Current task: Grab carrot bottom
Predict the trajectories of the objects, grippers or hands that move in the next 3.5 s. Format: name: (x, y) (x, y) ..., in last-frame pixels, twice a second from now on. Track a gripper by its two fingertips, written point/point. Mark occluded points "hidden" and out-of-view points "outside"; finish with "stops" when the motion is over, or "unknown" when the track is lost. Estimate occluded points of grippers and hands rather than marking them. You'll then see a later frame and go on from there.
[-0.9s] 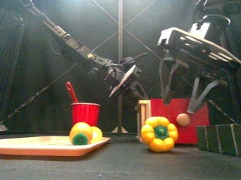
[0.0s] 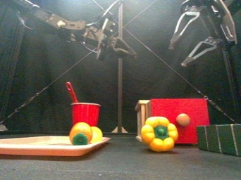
left gripper: (136, 57)/(133, 57) (117, 60)/(114, 62) (102, 98)/(98, 98) (98, 122)/(94, 119) (96, 132)/(92, 129) (95, 136)/(92, 133) (95, 139)/(92, 136) (95, 141)/(92, 138)
right gripper: (171, 49)/(183, 66) (174, 42)/(181, 58) (177, 50)/(185, 65) (179, 55)/(188, 69) (180, 58)/(189, 72) (180, 60)/(190, 74) (181, 62)/(191, 75) (181, 64)/(191, 77)

